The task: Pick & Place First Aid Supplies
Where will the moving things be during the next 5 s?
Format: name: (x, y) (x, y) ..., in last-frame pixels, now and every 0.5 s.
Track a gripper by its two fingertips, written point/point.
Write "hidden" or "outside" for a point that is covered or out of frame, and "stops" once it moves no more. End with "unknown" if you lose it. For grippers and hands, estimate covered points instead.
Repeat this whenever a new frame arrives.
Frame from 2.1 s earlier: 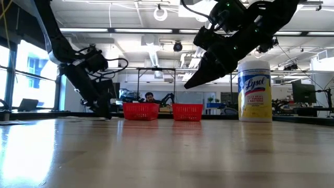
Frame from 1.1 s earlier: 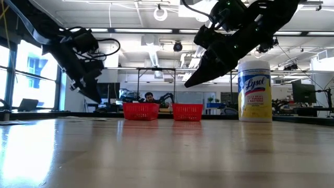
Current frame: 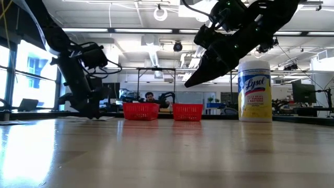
wrapped adhesive bandage: (103, 119) (102, 119) (107, 113) (111, 111) (108, 119) (108, 119) (108, 119) (109, 119) (110, 119) (108, 116) (102, 111)
robot's left gripper: (93, 118)/(98, 118) (95, 118)/(95, 118) (101, 108)/(101, 108) (119, 83)/(119, 83) (121, 88)/(121, 88) (107, 101)/(111, 100) (111, 110)/(116, 109) (115, 111)/(119, 111) (116, 117)/(120, 118) (112, 118)/(112, 118) (111, 108)/(111, 108)

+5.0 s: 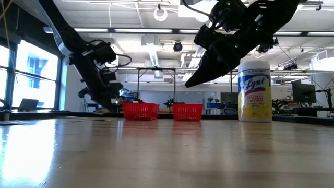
wrapped adhesive bandage: (102, 111) (131, 90) (141, 101) hidden hidden hidden hidden hidden hidden hidden hidden
robot's left gripper: (111, 108)/(111, 108) (139, 84)/(139, 84) (146, 96)/(146, 96) (125, 93)/(130, 92) (81, 102)/(87, 103) (75, 105)/(81, 106) (69, 111)/(74, 113) (71, 108)/(74, 110) (64, 113)/(68, 116) (66, 113)/(69, 114) (68, 117)/(68, 117)

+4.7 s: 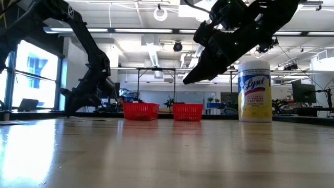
wrapped adhesive bandage: (67, 118) (71, 118) (72, 118) (72, 118) (69, 118) (91, 98) (128, 100) hidden hidden hidden hidden
robot's left gripper: (65, 114)/(66, 115) (69, 116)/(70, 116) (71, 111)/(74, 112) (71, 116)/(74, 117) (71, 116)/(71, 116) (91, 95)/(91, 95) (137, 98)/(137, 98) (139, 99)/(141, 99) (107, 56)/(110, 54) (28, 90)/(32, 91) (30, 100)/(30, 99)
robot's right gripper: (184, 81)/(184, 81) (184, 81)/(184, 81) (184, 81)/(183, 81) (184, 81)/(184, 81) (184, 81)/(184, 82) (184, 81)/(184, 81) (184, 82)/(184, 82) (184, 82)/(184, 82) (184, 82)/(184, 82) (180, 76)/(180, 76) (173, 63)/(173, 63)

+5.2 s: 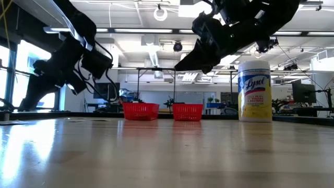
wrapped adhesive bandage: (13, 123) (12, 123) (17, 124) (39, 125) (39, 125) (39, 124) (42, 124) (48, 124) (52, 124) (50, 122) (51, 116)
robot's left gripper: (28, 104)/(27, 103) (18, 107)/(18, 106) (10, 118)/(7, 117) (54, 107)/(50, 105) (48, 113)/(37, 111) (54, 119)/(43, 117) (45, 124)/(44, 124) (64, 111)/(64, 111) (64, 111)/(61, 110) (62, 115)/(49, 113) (56, 124)/(45, 124)
robot's right gripper: (175, 67)/(175, 67) (176, 68)/(176, 68) (176, 69)/(176, 69) (176, 69)/(176, 69) (178, 72)/(178, 72) stops

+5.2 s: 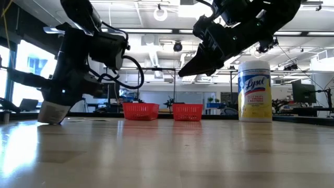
wrapped adhesive bandage: (53, 113) (78, 102) (122, 80) (139, 95) hidden hidden hidden hidden hidden hidden hidden
robot's left gripper: (55, 125)/(49, 124) (63, 117)/(62, 117) (124, 83)/(124, 83) (141, 97)/(141, 97) (138, 103)/(139, 105) (135, 86)/(136, 86) (69, 44)/(69, 40) outside outside outside outside
robot's right gripper: (179, 74)/(179, 74) (179, 74)/(179, 74) (180, 75)/(180, 75) (180, 75)/(180, 76) (181, 76)/(181, 76) (181, 77)/(181, 77) (181, 77)/(181, 77) (175, 66)/(175, 66) (171, 54)/(171, 54) stops

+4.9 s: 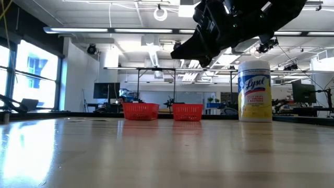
wrapped adhesive bandage: hidden hidden hidden hidden (31, 74) (73, 83) (124, 95) hidden hidden hidden hidden
robot's left gripper: outside outside outside outside outside (131, 72)/(131, 72) (151, 88)/(151, 88) (147, 107)/(147, 107) (146, 113)/(146, 113) (147, 101)/(148, 102) (130, 77)/(132, 77)
robot's right gripper: (171, 54)/(171, 54) (171, 54)/(171, 54) (171, 54)/(171, 54) (171, 54)/(171, 54) (172, 55)/(172, 55) (176, 65)/(176, 65) (181, 77)/(182, 77) (183, 81)/(183, 81) stops

